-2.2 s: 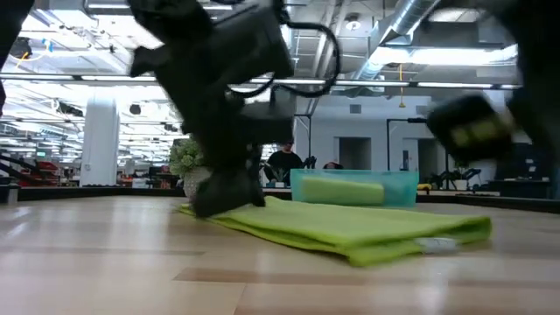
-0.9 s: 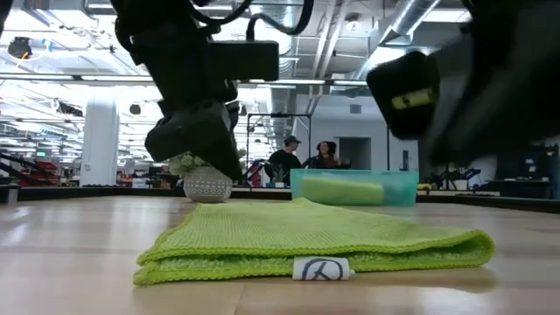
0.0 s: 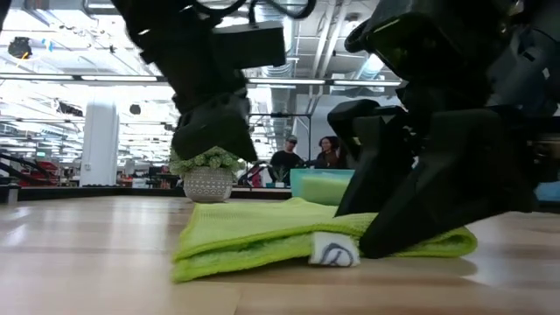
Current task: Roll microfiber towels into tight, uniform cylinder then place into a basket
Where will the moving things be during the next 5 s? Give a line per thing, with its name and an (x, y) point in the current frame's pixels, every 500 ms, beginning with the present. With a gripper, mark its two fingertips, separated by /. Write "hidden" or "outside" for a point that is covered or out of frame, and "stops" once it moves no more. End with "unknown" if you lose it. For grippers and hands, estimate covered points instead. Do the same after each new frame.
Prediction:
lime green microfiber towel: (313, 236) (333, 235) (333, 236) (341, 232) (359, 207) (356, 229) (349, 226) (341, 220) (334, 218) (331, 218) (334, 228)
robot's left gripper: (250, 157)/(251, 158) (229, 170)/(229, 172) (239, 173)/(239, 174) (203, 180)/(203, 181) (219, 193)/(219, 195) (236, 157)/(236, 158) (286, 173)/(285, 175) (335, 142)/(327, 163) (316, 162)/(313, 180) (289, 187)/(285, 203) (260, 160)/(258, 174)
robot's right gripper: (366, 264)/(338, 245) (419, 237)/(357, 213) (381, 272)/(343, 248) (384, 256)/(381, 255) (390, 137)/(387, 138) (404, 248)/(397, 246) (366, 213)/(358, 213) (357, 225)/(329, 221) (337, 215)/(318, 213) (325, 209)/(309, 208) (313, 210)/(303, 206)

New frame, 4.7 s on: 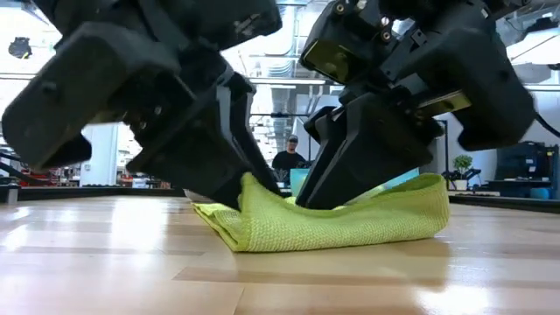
lime green microfiber towel: (331, 219) (337, 234) (337, 234) (337, 234) (348, 228) (367, 217) (356, 211) (342, 213) (336, 217) (333, 220) (328, 217)
robot's left gripper: (279, 201)/(275, 217) (299, 142)/(298, 151) (306, 221)/(298, 242) (300, 211)/(289, 231) (293, 191)/(283, 209) (289, 213)/(279, 232) (312, 156)/(299, 175) (329, 153)/(325, 168) (308, 183)/(305, 196) (265, 208)/(261, 223) (252, 224)/(247, 240)
robot's right gripper: (314, 208)/(302, 205) (312, 208)/(303, 203) (419, 219)/(380, 206) (394, 275)/(328, 238) (362, 268)/(355, 264) (396, 193)/(393, 193) (329, 193)/(328, 193) (318, 197)/(316, 197) (302, 214)/(298, 214) (303, 210)/(283, 211) (310, 163)/(298, 166)

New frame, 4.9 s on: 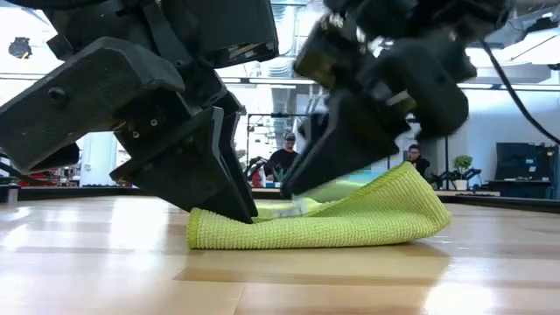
lime green microfiber towel: (328, 217) (328, 217) (314, 220) (314, 218) (315, 215) (317, 212) (323, 213) (332, 217) (340, 219) (349, 219) (357, 219)
robot's left gripper: (250, 224)/(245, 241) (252, 224)/(248, 241) (251, 225)/(247, 242) (264, 169)/(266, 182) (277, 188)/(281, 202) (268, 210)/(271, 226) (270, 170)/(273, 185) (251, 205)/(247, 224) (270, 164)/(269, 180) (255, 187)/(252, 205) (284, 156)/(286, 170)
robot's right gripper: (298, 190)/(286, 191) (513, 182)/(468, 181) (379, 220)/(375, 219) (389, 221)/(384, 219) (392, 214)/(387, 214) (375, 224)/(372, 223) (386, 228)/(383, 228) (398, 231)/(393, 230) (402, 177)/(379, 180) (417, 222)/(413, 221) (430, 226)/(426, 225)

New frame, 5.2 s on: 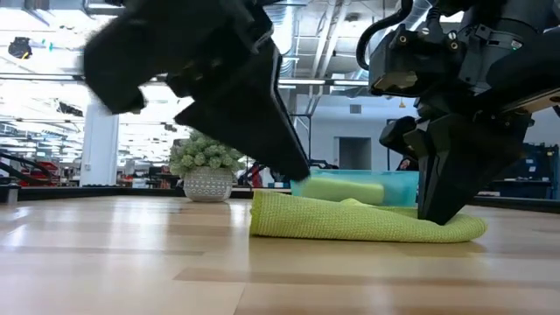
lime green microfiber towel: (361, 220) (366, 221) (369, 222) (371, 221) (372, 222) (372, 220) (401, 226) (424, 202) (411, 211) (401, 203) (396, 205)
robot's left gripper: (304, 167)/(304, 181) (302, 212)/(294, 234) (286, 230)/(283, 239) (287, 234)/(287, 235) (289, 233)/(289, 234) (321, 179)/(321, 186) (319, 195)/(318, 209) (313, 229)/(307, 247) (332, 137)/(328, 155) (364, 121)/(369, 130) (332, 196)/(338, 208)
robot's right gripper: (434, 226)/(431, 226) (434, 226)/(430, 226) (459, 226)/(436, 223) (459, 133)/(407, 137) (386, 246)/(347, 217) (373, 241)/(370, 239) (436, 240)/(433, 240) (473, 189)/(469, 189) (438, 187)/(433, 189) (409, 171)/(404, 173) (387, 170)/(383, 173)

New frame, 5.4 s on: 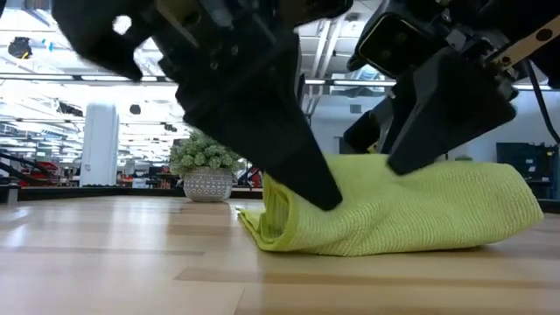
lime green microfiber towel: (392, 207) (390, 206) (385, 204) (399, 208) (433, 192) (442, 207) (442, 215) (447, 221) (453, 224) (464, 215) (472, 216)
robot's left gripper: (334, 200)/(335, 203) (321, 207)/(322, 208) (295, 193)/(295, 194) (293, 206)/(291, 207) (300, 183)/(299, 183) (336, 183)/(336, 183) (364, 149)/(366, 146) (396, 238)/(411, 247) (431, 225)/(432, 225) (464, 204)/(468, 205) (486, 184)/(497, 183)
robot's right gripper: (395, 163)/(376, 174) (536, 193)/(470, 202) (546, 141)/(536, 144) (512, 188)/(505, 190) outside outside outside outside outside outside outside

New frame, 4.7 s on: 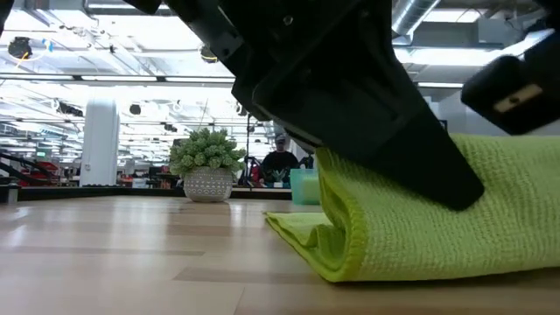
lime green microfiber towel: (468, 212) (475, 219) (481, 224) (481, 227) (481, 233) (473, 228) (485, 234) (470, 226) (447, 216) (435, 215) (420, 220)
robot's left gripper: (471, 199)/(474, 199) (475, 188)/(499, 186) (452, 196)/(480, 198) (444, 202)/(469, 205) (442, 205)/(472, 204) (457, 178)/(503, 157) (366, 186)/(379, 195) (372, 171)/(384, 185) (340, 108)/(350, 111) (426, 151)/(439, 152) (342, 199)/(345, 203)
robot's right gripper: outside outside outside outside/(481, 204) outside/(541, 223) outside/(513, 248) outside (494, 226)/(466, 235) (448, 176)/(398, 204) outside/(493, 122) (490, 199)/(478, 201)

